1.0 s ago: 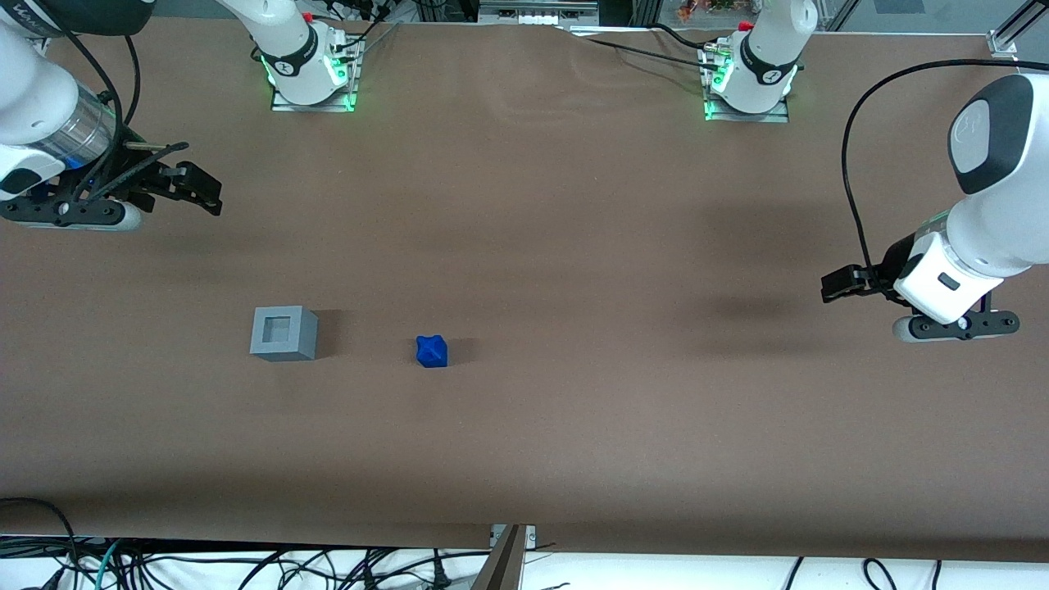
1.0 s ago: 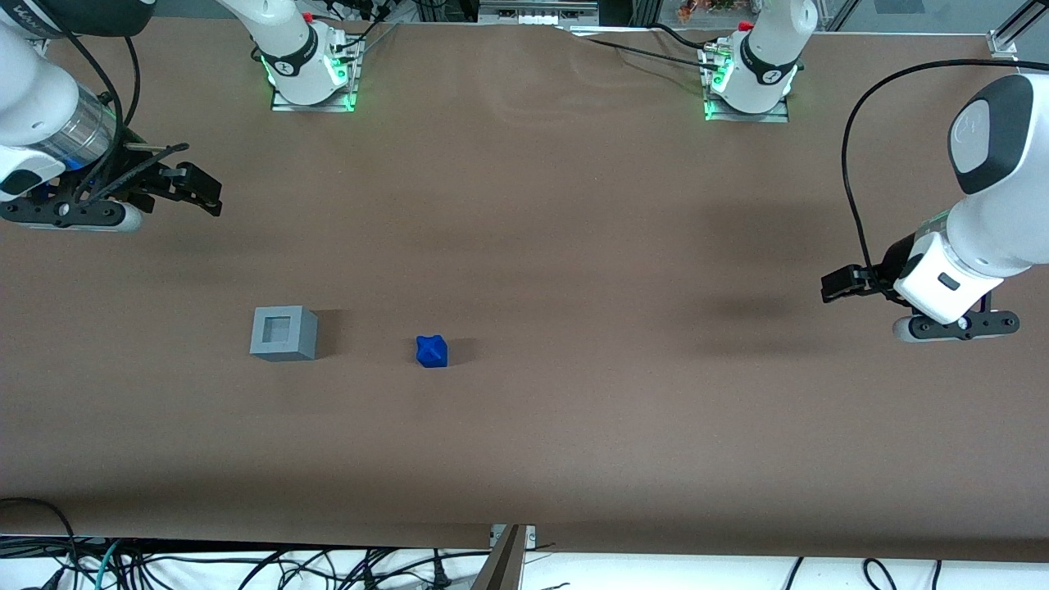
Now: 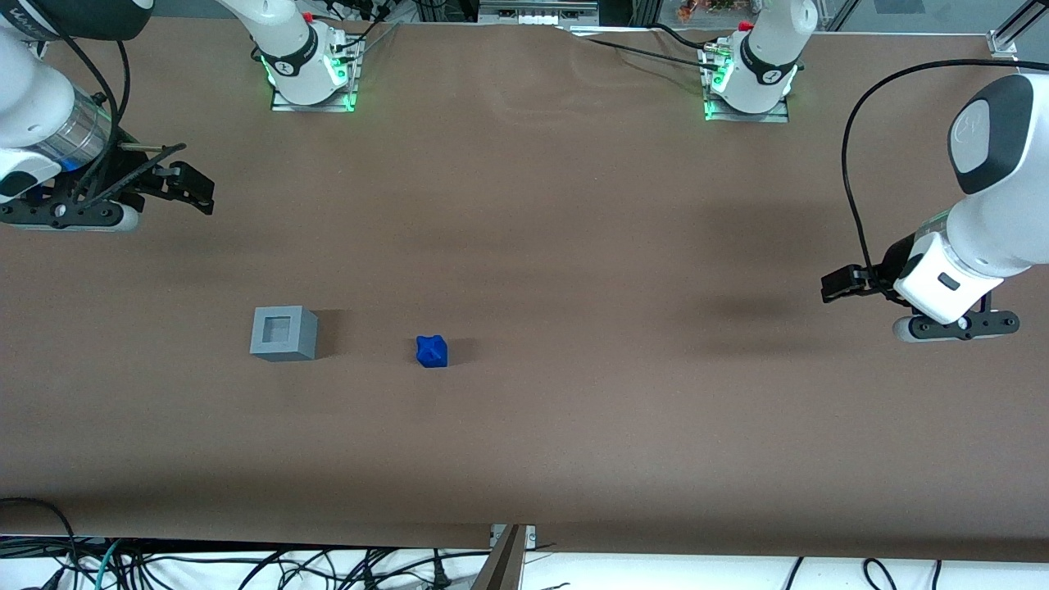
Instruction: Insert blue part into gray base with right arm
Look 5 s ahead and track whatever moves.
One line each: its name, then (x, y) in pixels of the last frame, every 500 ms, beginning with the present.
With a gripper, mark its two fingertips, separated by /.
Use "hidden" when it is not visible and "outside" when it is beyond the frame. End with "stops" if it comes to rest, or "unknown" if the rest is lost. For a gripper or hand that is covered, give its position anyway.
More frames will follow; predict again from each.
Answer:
blue part: (431, 351) (431, 351) (431, 351) (431, 351) (431, 351) (431, 351) (431, 351) (431, 351) (418, 352) (348, 354) (251, 329)
gripper: (145, 208)/(208, 209) (145, 208)/(208, 209) (147, 208)/(210, 209) (163, 208)/(224, 207) (244, 244)/(299, 239) (372, 305)/(419, 305) (396, 334)/(440, 333) (411, 346)/(452, 345) (413, 355)/(436, 355) (324, 352)/(350, 350) (235, 329)/(262, 326)

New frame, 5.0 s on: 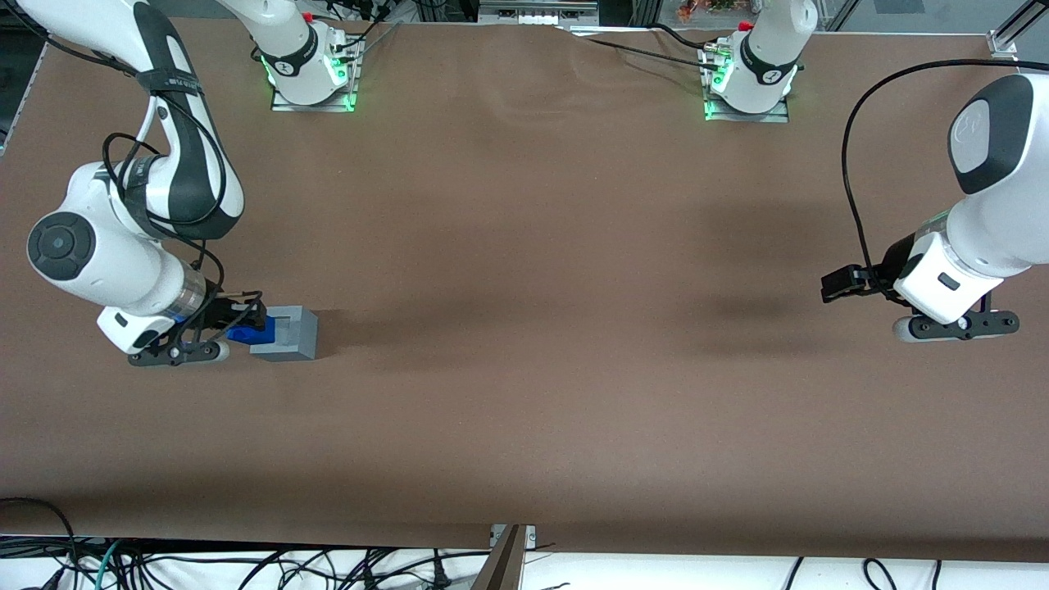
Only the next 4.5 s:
gripper: (235, 329)/(262, 326) (241, 325)/(267, 323) (246, 327)/(271, 325) (247, 327)/(272, 325) (253, 327)/(278, 325) (251, 327)/(284, 325) (230, 322)/(278, 319) (149, 237)/(207, 231) (121, 192)/(183, 186) (119, 192)/(182, 187)

